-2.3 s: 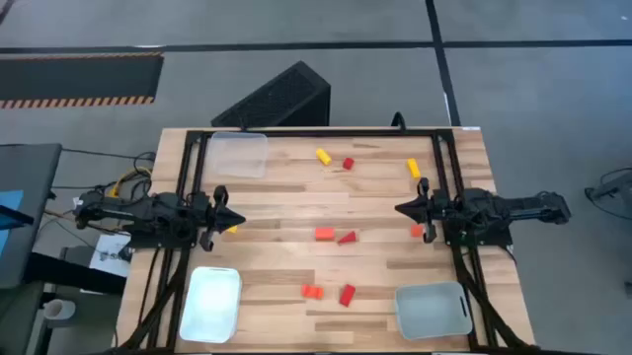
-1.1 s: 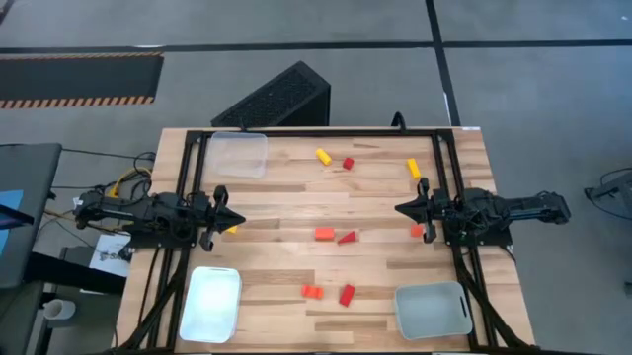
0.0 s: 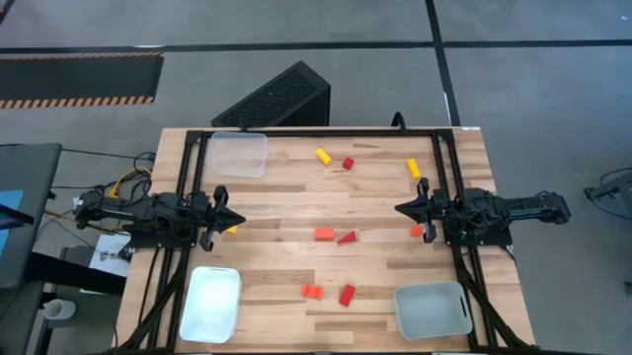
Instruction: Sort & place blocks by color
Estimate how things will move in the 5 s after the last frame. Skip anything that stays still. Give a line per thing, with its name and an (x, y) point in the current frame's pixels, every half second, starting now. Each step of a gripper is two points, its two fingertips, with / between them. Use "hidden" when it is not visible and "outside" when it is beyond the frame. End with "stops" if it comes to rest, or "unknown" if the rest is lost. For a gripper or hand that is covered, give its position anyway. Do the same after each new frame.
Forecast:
robot's left gripper: (245, 220)/(245, 220) (245, 220)/(245, 220) (245, 220)/(245, 220) (245, 220)/(245, 220) (245, 220)/(245, 220) (245, 220)/(245, 220) (246, 211)/(246, 211) (242, 195)/(242, 195) (239, 196)/(241, 198) (234, 211)/(243, 221) (230, 213)/(239, 223)

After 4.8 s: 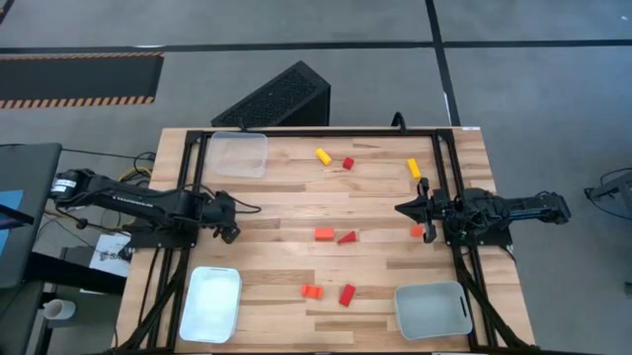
robot's left gripper: (227, 215)/(236, 225) (223, 214)/(231, 225) (223, 216)/(229, 230) (224, 220)/(230, 233) (232, 222)/(238, 235) (252, 232)/(254, 239) (249, 232)/(250, 234) (229, 226)/(239, 237) (227, 228)/(237, 236) (235, 222)/(239, 226) (252, 233)/(255, 239)

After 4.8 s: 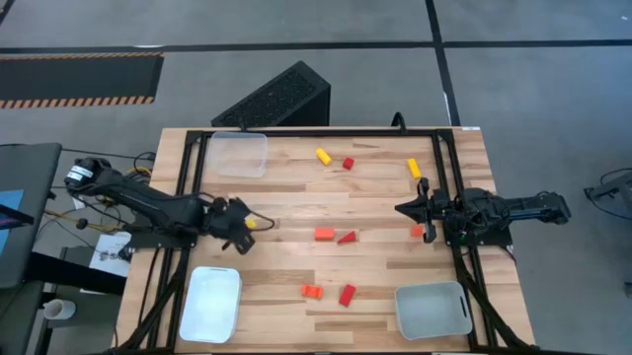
yellow cube: (249, 223) (240, 256) (235, 275) hidden hidden hidden (222, 292) (222, 295) stops
robot's left gripper: (248, 225)/(251, 229) (246, 255)/(247, 262) (227, 284)/(228, 291) (217, 289)/(219, 297) (219, 293)/(221, 300) (221, 287)/(222, 294) (220, 285)/(222, 295) (222, 291)/(224, 305) (238, 277)/(239, 293) (272, 258)/(268, 274) (263, 205)/(264, 221)
robot's right gripper: (395, 209)/(395, 208) (395, 209)/(395, 208) (395, 209)/(395, 208) (395, 209)/(395, 208) (395, 209)/(395, 208) (395, 209)/(395, 208) (395, 209)/(395, 208) (395, 209)/(395, 208) (401, 201)/(401, 200) (416, 189)/(416, 188) (388, 185)/(388, 178)

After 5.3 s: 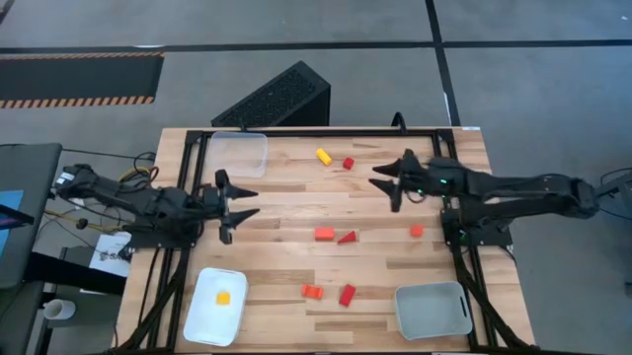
red cube: (348, 164) hidden hidden hidden (348, 164) hidden (355, 173) (365, 171) (368, 168) (371, 165) (374, 162)
robot's left gripper: (258, 194)/(259, 208) (256, 189)/(259, 202) (255, 187)/(259, 198) (251, 176)/(257, 188) (253, 181)/(258, 192) (253, 181)/(258, 192) (255, 185)/(259, 196) stops
robot's right gripper: (367, 180)/(372, 169) (357, 182)/(364, 170) (350, 169)/(358, 158) (344, 157)/(353, 148) (343, 163)/(350, 155) (341, 167)/(349, 158) (345, 172)/(353, 163) (354, 174)/(363, 165) (360, 171)/(369, 163) (366, 163)/(376, 156) (367, 164)/(378, 158)

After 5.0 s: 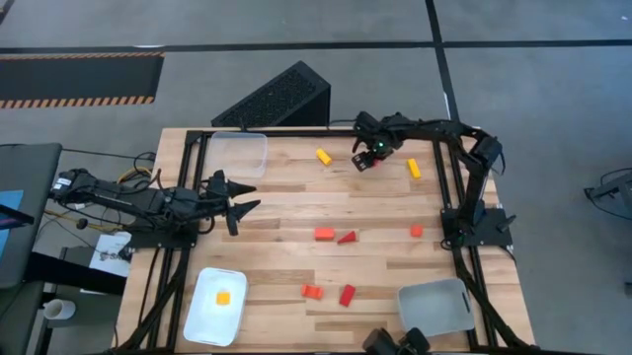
red cube: (374, 162) hidden hidden (400, 232) (427, 266) hidden hidden hidden (429, 307) stops
orange rectangular block: (324, 234) (324, 234) (324, 234) (324, 234) (324, 234) (324, 234) (324, 234) (324, 234) (324, 234) (324, 234) (319, 222)
robot's left gripper: (256, 189)/(260, 200) (256, 189)/(260, 200) (256, 189)/(260, 201) (257, 191)/(260, 202) (258, 194)/(261, 205) (258, 194)/(261, 205) (262, 201)/(263, 212) (295, 221)/(297, 234) (324, 225)/(325, 245) (321, 223)/(322, 242) (322, 227)/(323, 232)
robot's right gripper: (367, 164)/(378, 158) (370, 165)/(378, 160) (366, 171)/(370, 167) (378, 215)/(378, 209) (436, 270)/(437, 263) (428, 312)/(428, 302) (421, 316)/(423, 301) (401, 279)/(401, 265) (395, 272)/(393, 257) (391, 264)/(389, 250) (384, 255)/(383, 241)

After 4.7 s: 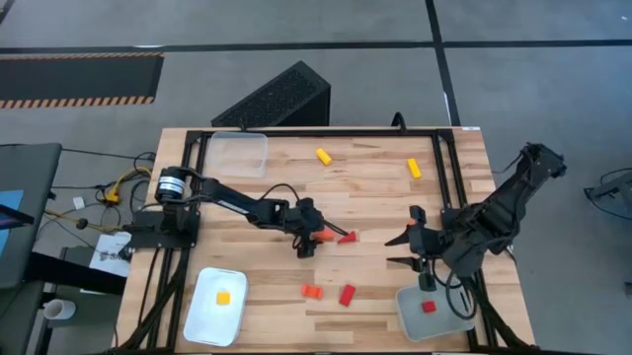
orange rectangular block: (324, 234) (315, 214) (274, 178) (242, 152) (245, 161) stops
robot's left gripper: (321, 224)/(322, 242) (310, 210)/(311, 216) (253, 147)/(256, 152) (235, 158)/(240, 160) (230, 152)/(242, 159) (243, 150)/(249, 158) (255, 177)/(257, 186) (266, 209)/(266, 217) (270, 229)/(269, 238) (267, 235)/(267, 244) (267, 235)/(267, 244)
robot's right gripper: (387, 259)/(386, 244) (384, 255)/(383, 241) (379, 241)/(379, 229) (374, 231)/(375, 220) (372, 229)/(372, 218) (367, 219)/(368, 209) (358, 217)/(360, 205) (334, 231)/(336, 219) (322, 242)/(322, 231) (335, 247)/(336, 237) (350, 257)/(351, 246)

